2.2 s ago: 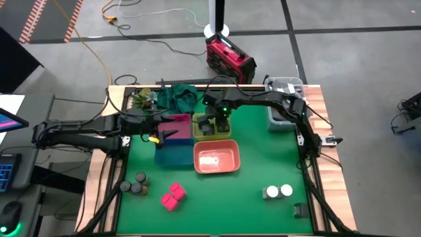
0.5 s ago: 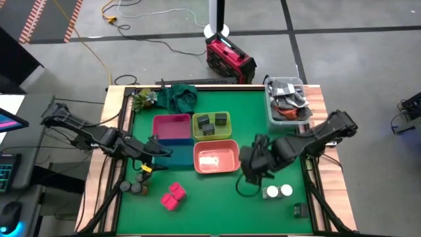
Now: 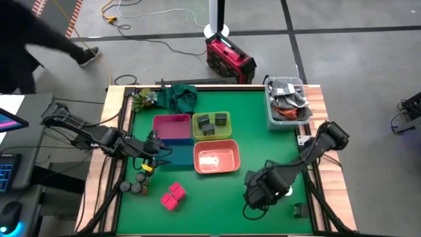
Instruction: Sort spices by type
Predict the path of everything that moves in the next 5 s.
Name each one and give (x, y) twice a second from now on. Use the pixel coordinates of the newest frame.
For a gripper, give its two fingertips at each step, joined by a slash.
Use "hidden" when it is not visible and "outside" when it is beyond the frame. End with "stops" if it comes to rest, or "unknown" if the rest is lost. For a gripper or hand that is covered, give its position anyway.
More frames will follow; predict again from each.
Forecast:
robot's left gripper: (172, 150)/(172, 162) (170, 150)/(170, 162) (170, 150)/(169, 162) (169, 151)/(169, 162) (169, 151)/(169, 162) (169, 151)/(168, 162) (169, 150)/(168, 161) (167, 143)/(167, 154) stops
robot's right gripper: (262, 193)/(266, 179) (270, 198)/(273, 184) (270, 197)/(274, 181) (270, 199)/(273, 181) (267, 199)/(269, 185) (263, 195)/(264, 184) (244, 183)/(243, 172) (224, 161)/(223, 151) (212, 161)/(209, 151) (210, 164)/(206, 152) (221, 160)/(218, 145)

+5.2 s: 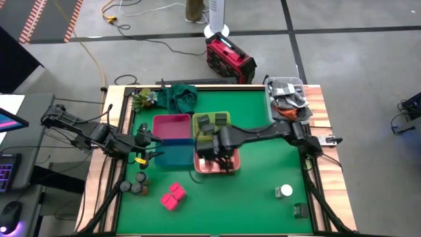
white-lidded spice jar: (284, 192) (284, 192) (284, 192) (284, 192) hidden hidden (284, 192) (284, 192) hidden hidden (241, 169)
robot's right gripper: (227, 165)/(226, 149) (262, 183)/(269, 168) (280, 193)/(292, 181) (279, 197)/(293, 188) (279, 194)/(293, 187) (280, 189)/(295, 182) (284, 198)/(298, 191) (279, 198)/(292, 190) (280, 196)/(290, 189) (269, 191)/(278, 184) (243, 173)/(250, 164)

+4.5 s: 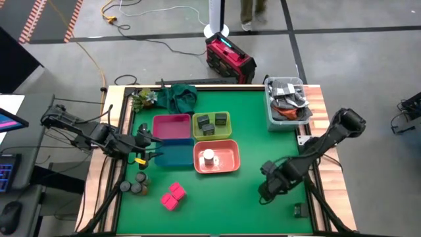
white-lidded spice jar: hidden (241, 169) (233, 152) hidden hidden (222, 157) stops
robot's left gripper: (163, 142)/(164, 153) (163, 142)/(164, 153) (163, 141)/(164, 152) (163, 137)/(164, 148) (162, 138)/(164, 149) (162, 138)/(164, 149) (167, 153)/(165, 164) (153, 159)/(154, 170) (142, 168)/(147, 177) (138, 167)/(145, 175) (144, 163)/(150, 172)
robot's right gripper: (269, 191)/(278, 184) (243, 173)/(250, 164) (234, 156)/(239, 145) (224, 161)/(227, 149) (222, 163)/(223, 150) (237, 164)/(241, 149) (248, 182)/(254, 168) (239, 174)/(245, 160) (232, 155)/(238, 142) (230, 152)/(237, 140) (229, 152)/(236, 139)

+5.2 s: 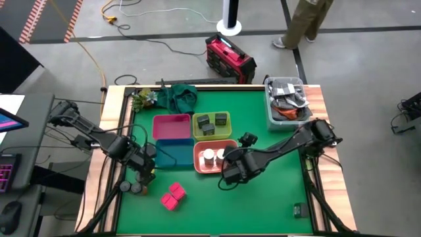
robot's left gripper: (145, 165)/(151, 175) (139, 165)/(147, 176) (138, 169)/(147, 180) (138, 172)/(147, 183) (139, 172)/(147, 181) (142, 173)/(147, 179) (147, 170)/(151, 177) (154, 150)/(159, 157) (164, 147)/(167, 154) (165, 147)/(169, 157) (169, 139)/(172, 152)
robot's right gripper: (232, 150)/(239, 138) (228, 150)/(234, 137) (227, 149)/(233, 137) (227, 150)/(233, 137) (227, 150)/(233, 137) (227, 150)/(233, 137) (227, 150)/(233, 137) (224, 151)/(229, 138) (223, 151)/(228, 138) (223, 154)/(228, 141) (226, 150)/(232, 138)

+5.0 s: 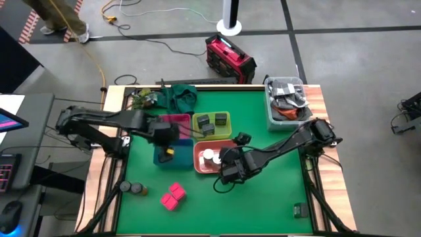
robot's left gripper: (169, 139)/(172, 152) (147, 173)/(149, 188) (139, 183)/(139, 199) (138, 179)/(137, 194) (138, 181)/(137, 196) (140, 182)/(139, 191) (147, 169)/(147, 179) (169, 146)/(169, 156) (178, 140)/(177, 149) (180, 142)/(179, 150) (181, 143)/(180, 156)
robot's right gripper: (226, 150)/(232, 138) (237, 126)/(245, 116) (242, 104)/(255, 94) (236, 107)/(248, 97) (235, 110)/(247, 100) (235, 110)/(247, 100) (235, 110)/(247, 100) (235, 110)/(247, 100) (242, 110)/(254, 100) (248, 105)/(260, 96) (248, 107)/(260, 98)

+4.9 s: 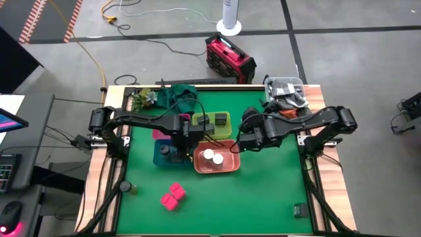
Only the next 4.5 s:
black-lidded jar of green spice: (128, 188) (128, 188) (128, 188) (128, 188) (128, 188) (128, 188) (129, 188) (129, 188) (136, 183) (149, 168)
robot's left gripper: (181, 144)/(180, 155) (174, 137)/(173, 151) (139, 162)/(143, 177) (125, 172)/(128, 187) (125, 174)/(129, 189) (125, 178)/(128, 192) (125, 180)/(128, 195) (125, 183)/(128, 194) (129, 183)/(131, 192) (148, 164)/(149, 173)
robot's right gripper: (248, 107)/(260, 98) (248, 107)/(260, 98) (246, 108)/(259, 99) (245, 109)/(257, 99) (241, 110)/(252, 100) (240, 110)/(252, 101) (240, 111)/(252, 101) (240, 111)/(252, 101) (237, 112)/(248, 102) (237, 112)/(248, 101)

